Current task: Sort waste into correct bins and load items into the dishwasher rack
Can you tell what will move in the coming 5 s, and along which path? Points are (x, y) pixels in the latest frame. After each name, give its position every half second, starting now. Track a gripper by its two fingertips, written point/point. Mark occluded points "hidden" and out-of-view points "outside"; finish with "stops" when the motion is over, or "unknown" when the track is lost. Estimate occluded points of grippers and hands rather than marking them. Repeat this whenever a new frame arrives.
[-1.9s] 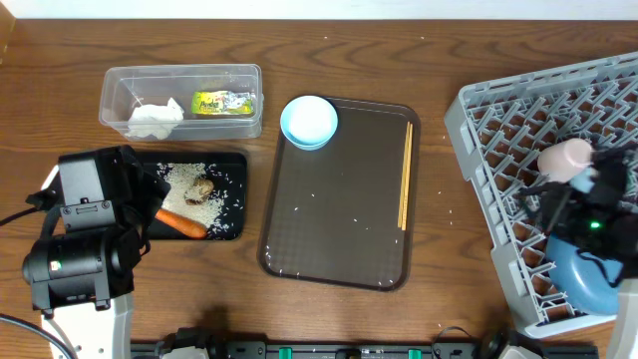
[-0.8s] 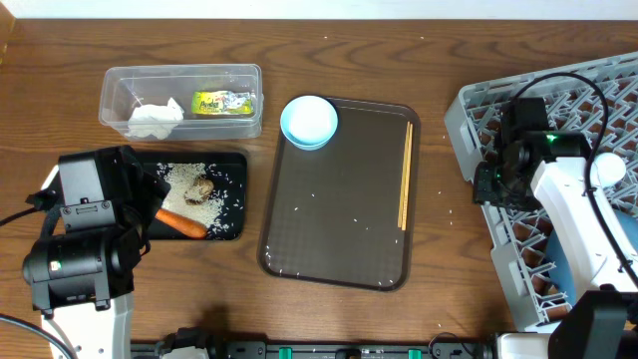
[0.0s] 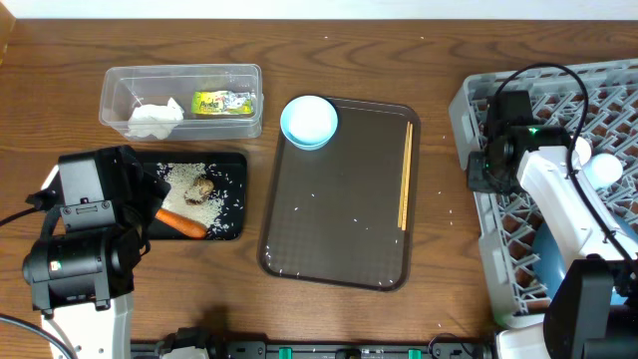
grey dishwasher rack: (564, 190) (558, 182) (555, 177) (553, 162) (550, 150) stops
pink cup: (566, 158) (559, 148) (555, 143) (544, 126) (538, 116) stops
light blue cup: (596, 175) (585, 172) (581, 168) (573, 147) (568, 134) stops
large dark blue bowl: (585, 259) (552, 249) (547, 243) (553, 226) (558, 212) stops
small light blue bowl: (309, 122) (309, 122) (309, 122) (309, 122) (309, 122) (309, 122) (309, 122) (309, 122) (309, 122) (316, 126) (330, 134)
right gripper: (488, 164)/(492, 156) (482, 142)/(486, 134) (480, 138)/(484, 130) (476, 134)/(480, 126) (470, 128)/(475, 117) (428, 124)/(435, 105) (336, 135)/(348, 109) (283, 139)/(298, 113) (289, 134)/(305, 118) (295, 138)/(307, 126) (301, 140)/(314, 128)

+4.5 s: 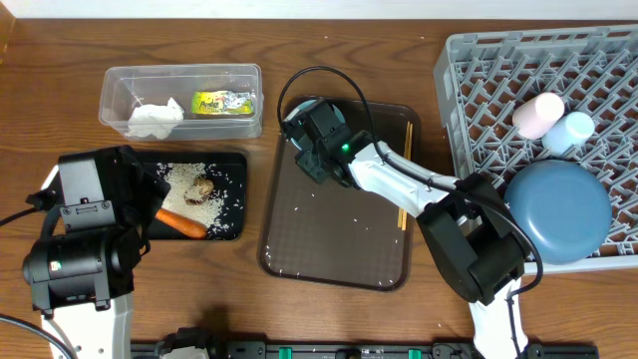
small light blue bowl: (316, 126) (330, 134) (330, 134) (330, 134) (330, 134) (332, 136) (366, 118) (400, 101) (435, 84) (527, 91) (620, 98)
right gripper: (295, 138)/(307, 126) (301, 140)/(314, 128) (303, 134)/(317, 124) (305, 136)/(317, 126) (307, 136)/(317, 128) (310, 143)/(317, 137) (347, 123)/(353, 116) (384, 103)/(389, 96) (421, 84)/(425, 76) outside outside

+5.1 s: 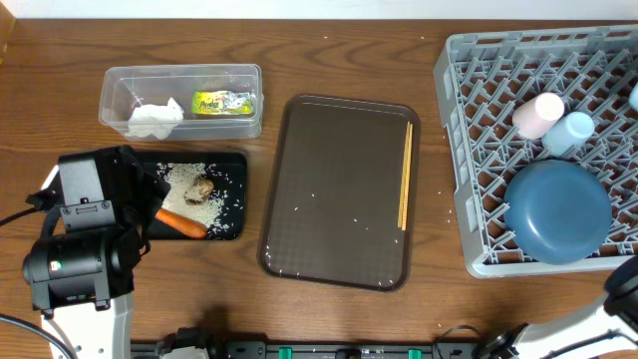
small light blue bowl: (636, 100) (635, 100) (618, 93) (616, 94) (619, 97) (616, 97) (605, 93) (597, 91) (596, 90) hidden hidden
right gripper: outside (635, 84)/(636, 78) (610, 78)/(617, 75) (614, 84)/(620, 84) (626, 92)/(631, 96) (633, 98)/(636, 104) outside (583, 71)/(591, 54) (579, 80)/(589, 64) (577, 84)/(587, 68) (600, 85)/(608, 75)

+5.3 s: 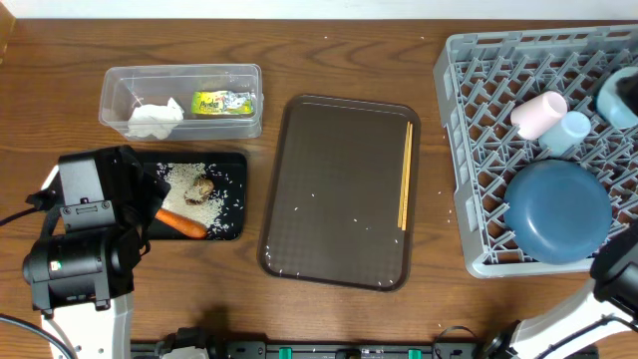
small light blue bowl: (624, 98) (617, 83) (620, 87) (622, 88) (626, 89) (629, 94) (631, 99) (627, 89) (621, 81) (614, 78) (610, 76)
right gripper: (617, 86)/(624, 80) outside (628, 83)/(636, 78) (601, 90)/(601, 73) (602, 90)/(610, 72) (604, 89)/(611, 76) (606, 88)/(612, 79) (608, 75)/(614, 70) (607, 65)/(614, 62) (603, 64)/(610, 61) (602, 65)/(609, 62)

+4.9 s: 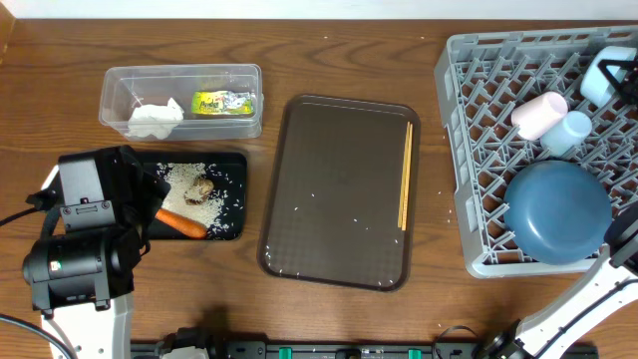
small light blue bowl: (609, 76) (614, 80) (621, 90) (626, 102) hidden (626, 102) stops
right gripper: (599, 64)/(606, 61) (614, 73)/(620, 69) outside outside (445, 66)/(435, 44) (384, 99)/(405, 94) (373, 127)/(402, 128) (381, 143)/(406, 146) stops

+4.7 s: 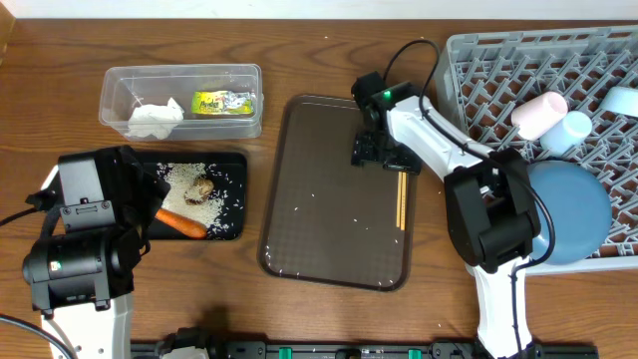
wooden chopstick: (400, 174) (400, 174) (400, 174) (400, 174) (394, 174) (384, 174) (376, 174) (377, 171) (421, 144) (491, 102) (499, 97)
right gripper: (385, 146)/(402, 149) (377, 146)/(397, 149) (366, 148)/(392, 151) (370, 146)/(397, 149) (374, 145)/(396, 147) (375, 145)/(387, 147) (375, 146)/(381, 147) (376, 143)/(382, 144) (419, 125)/(424, 125) (488, 97)/(494, 97) (497, 93)/(502, 93)

